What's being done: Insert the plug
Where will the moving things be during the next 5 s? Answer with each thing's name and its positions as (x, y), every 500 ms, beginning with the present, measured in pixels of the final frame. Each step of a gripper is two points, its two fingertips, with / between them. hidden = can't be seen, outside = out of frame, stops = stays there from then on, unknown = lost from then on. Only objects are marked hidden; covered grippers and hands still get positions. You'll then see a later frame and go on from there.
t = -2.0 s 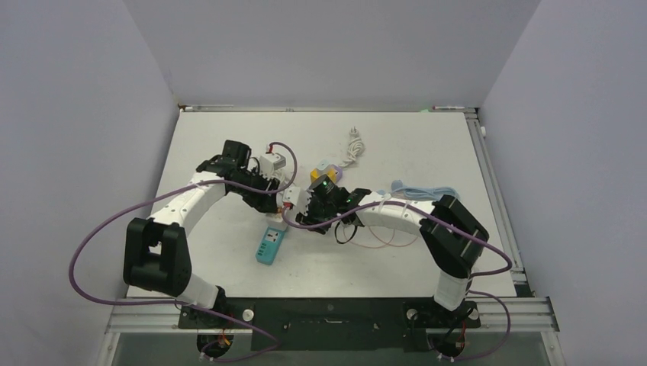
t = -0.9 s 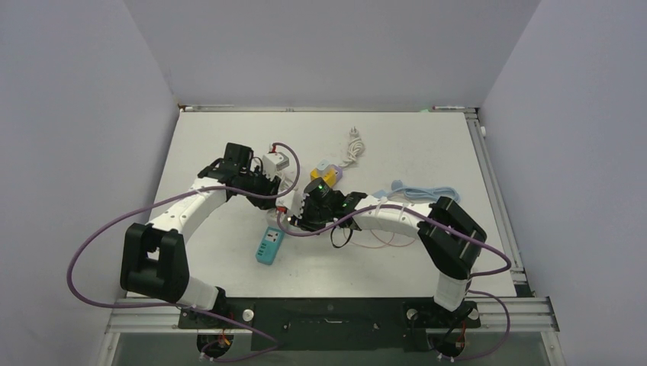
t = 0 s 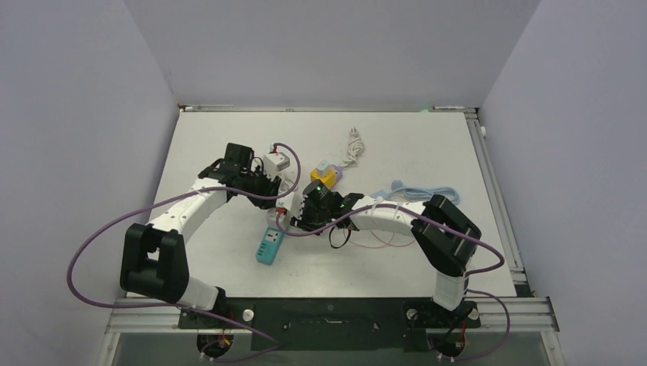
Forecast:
teal power strip: (273, 238) (273, 238) (273, 238) (273, 238) (273, 238) (273, 238) (273, 238) (271, 241) (265, 253) (260, 265) (260, 265)
white cube adapter: (276, 217) (276, 217) (276, 217) (276, 217) (276, 217) (276, 217) (276, 217) (274, 220) (268, 230) (264, 242) (264, 242)
bundled white power cord: (284, 180) (284, 180) (284, 180) (284, 180) (284, 180) (284, 180) (284, 180) (284, 180) hidden hidden (272, 195)
robot's left gripper: (275, 201)/(279, 205) (275, 202)/(279, 205) (276, 202)/(279, 205) (276, 202)/(279, 205) (276, 201)/(279, 204) (276, 201)/(279, 204) (277, 201)/(279, 204) (277, 201)/(280, 203) (268, 227)/(270, 229) (248, 195)/(267, 206) (254, 222)/(262, 229)
robot's right gripper: (304, 227)/(306, 219) (303, 225)/(305, 216) (303, 225)/(305, 216) (303, 225)/(305, 217) (304, 226)/(305, 218) (304, 227)/(306, 218) (303, 227)/(305, 219) (303, 227)/(305, 219) (301, 225)/(303, 216) (302, 236)/(304, 228) (295, 248)/(296, 239)

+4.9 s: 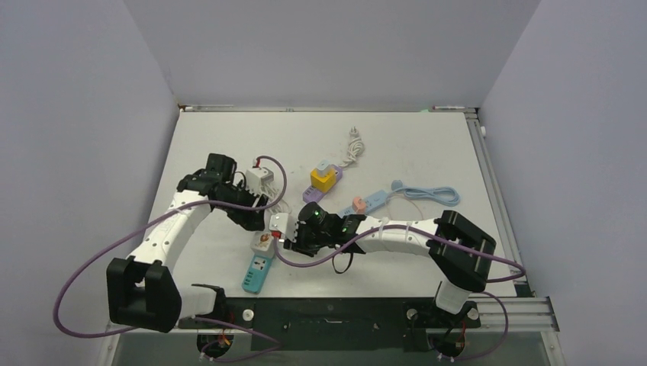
teal power strip: (260, 265) (260, 265) (260, 265) (260, 265) (260, 265) (260, 265) (260, 265) (260, 265) (258, 265) (248, 269) (243, 272)
white cube adapter: (264, 242) (264, 242) (264, 242) (264, 242) (264, 242) (264, 242) (264, 242) (264, 242) (262, 242) (253, 247) (248, 250)
robot's left gripper: (253, 219)/(263, 227) (255, 225)/(262, 233) (256, 225)/(261, 233) (257, 226)/(262, 233) (257, 226)/(262, 233) (257, 226)/(262, 233) (258, 227)/(262, 233) (258, 227)/(262, 233) (260, 229)/(262, 232) (256, 228)/(261, 235) (217, 200)/(238, 220)
robot's right gripper: (295, 248)/(296, 239) (294, 252)/(295, 243) (292, 253)/(293, 244) (292, 253)/(293, 244) (292, 252)/(293, 244) (293, 253)/(293, 244) (292, 252)/(293, 243) (291, 252)/(292, 243) (289, 254)/(290, 245) (276, 260)/(279, 251) (274, 261)/(278, 252)

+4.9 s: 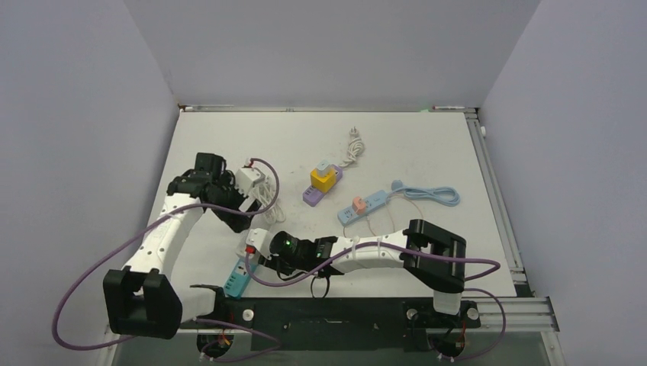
teal power strip: (243, 272) (243, 272) (241, 271) (239, 266) (237, 265) (235, 264) (233, 262) (231, 261) (230, 260) (229, 260) (231, 255)
white cube adapter: (248, 250) (248, 250) (248, 249) (248, 247) (246, 245) (244, 243) (243, 242) (241, 241) (240, 241) (239, 241) (242, 235)
robot's left gripper: (229, 206)/(249, 226) (220, 237)/(233, 250) (228, 236)/(238, 248) (231, 238)/(240, 249) (221, 240)/(233, 250) (225, 237)/(237, 245) (224, 234)/(236, 243) (222, 232)/(234, 240) (224, 231)/(234, 239) (213, 214)/(235, 231) (214, 208)/(238, 220)
robot's right gripper: (274, 261)/(277, 252) (274, 261)/(278, 252) (276, 261)/(279, 252) (274, 263)/(277, 255) (269, 259)/(273, 251) (269, 259)/(273, 250) (267, 258)/(271, 250) (261, 258)/(266, 250) (261, 257)/(265, 249) (256, 255)/(262, 245) (248, 238)/(263, 218)

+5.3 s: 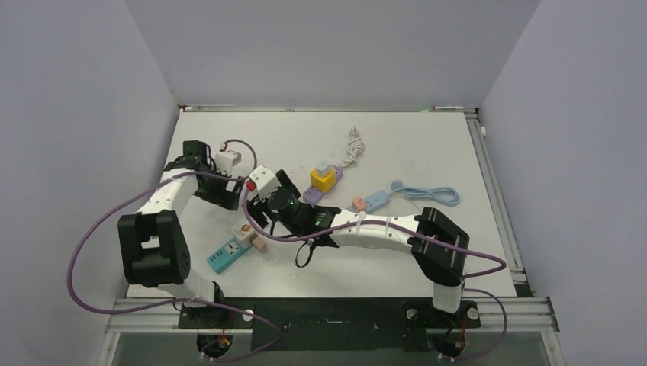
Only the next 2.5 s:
robot's left gripper: (213, 198)/(237, 208) (218, 173)/(245, 179) (234, 194)/(259, 197) (212, 188)/(237, 185) (221, 186)/(248, 187) (218, 185)/(245, 186)
robot's right gripper: (255, 207)/(275, 187) (395, 142)/(426, 144) (441, 183)/(468, 194) (421, 201)/(449, 207) (422, 183)/(450, 189) (422, 183)/(450, 189)

